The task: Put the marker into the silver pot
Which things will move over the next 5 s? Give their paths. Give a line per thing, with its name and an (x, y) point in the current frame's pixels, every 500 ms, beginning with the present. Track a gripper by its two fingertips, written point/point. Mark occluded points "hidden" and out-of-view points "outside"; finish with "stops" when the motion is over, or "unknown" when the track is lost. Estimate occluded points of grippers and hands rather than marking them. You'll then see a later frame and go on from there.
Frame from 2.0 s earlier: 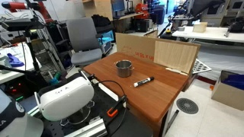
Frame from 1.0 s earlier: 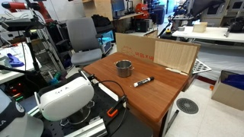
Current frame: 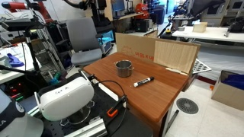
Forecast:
gripper: (102, 21)/(96, 19) (115, 33)/(107, 30) (129, 45)/(120, 41) (142, 55)/(131, 51) (146, 65)/(135, 59) (148, 72)/(136, 65) (147, 76)/(136, 68) (147, 79)/(136, 71) (148, 82)/(137, 73) (151, 83)/(141, 74) (149, 83)/(144, 79)

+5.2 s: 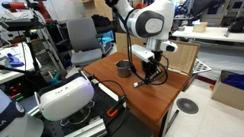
black and white marker: (144, 82) (145, 80) (145, 75) (141, 66) (134, 63) (128, 61) (125, 61) (126, 62) (126, 63) stops
gripper: (149, 82)/(146, 80) (150, 80)/(147, 78) (151, 75)/(148, 73) (147, 65)/(144, 64) (138, 55)/(136, 54) (132, 55)/(130, 54) (131, 59)/(129, 58) (131, 59)/(129, 58) (134, 61)/(131, 59) (137, 61)/(129, 57) (130, 60)/(121, 55)

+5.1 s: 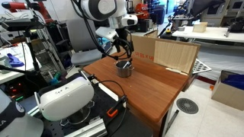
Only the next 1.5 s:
gripper: (129, 57)/(119, 52) (123, 47)/(114, 42) stops

